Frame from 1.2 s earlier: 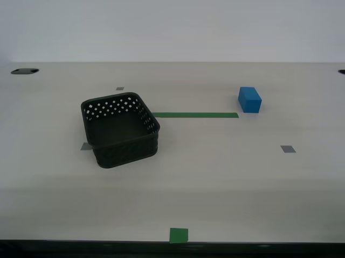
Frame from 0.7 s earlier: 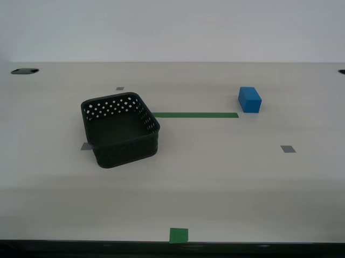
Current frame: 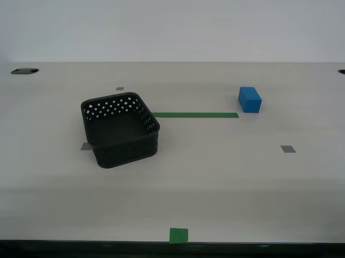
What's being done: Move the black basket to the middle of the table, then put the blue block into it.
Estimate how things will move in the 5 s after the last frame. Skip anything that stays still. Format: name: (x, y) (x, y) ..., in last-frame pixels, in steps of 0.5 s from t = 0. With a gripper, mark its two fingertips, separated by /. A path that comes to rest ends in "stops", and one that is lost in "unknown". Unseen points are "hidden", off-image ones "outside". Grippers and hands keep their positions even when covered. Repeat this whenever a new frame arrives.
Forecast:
black basket: (121, 130) (121, 130) (121, 130) (121, 130) (121, 130) (121, 130) (121, 131) (148, 98) (176, 85) (188, 91) (192, 101)
left gripper: outside (23, 25)/(26, 23) (47, 72)/(51, 71) (74, 107)/(78, 105) (80, 118)/(90, 115) (80, 132)/(97, 128) (86, 130)/(96, 127) (115, 92)/(119, 91) (144, 79)/(149, 78) (158, 83)/(163, 82) (153, 71)/(160, 71)

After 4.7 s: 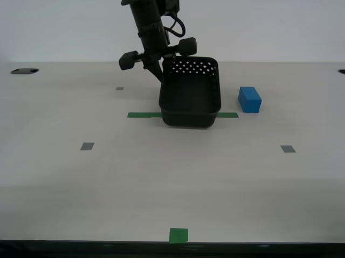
black basket: (190, 92) (194, 106) stops
blue block: (250, 100) (250, 100) (250, 100) (250, 100) (250, 100) (252, 100) (245, 76) (210, 58) (197, 66) (196, 96) (196, 96)
left gripper: (162, 83)/(167, 82) (147, 64)/(157, 64) (128, 30)/(130, 30) (95, 4)/(98, 5) (89, 23)/(91, 23) (88, 31)/(90, 31) (88, 32)/(90, 32) (89, 33)/(91, 33) (88, 40)/(90, 40) (87, 53)/(89, 53) (86, 54)/(88, 54)
right gripper: outside outside (302, 24)/(304, 26) (256, 59)/(277, 62) (243, 79)/(265, 81) (242, 97)/(261, 95) (234, 79)/(253, 77) (198, 60)/(216, 61) (184, 59)/(203, 60) (194, 55)/(215, 58) (243, 44)/(255, 45)

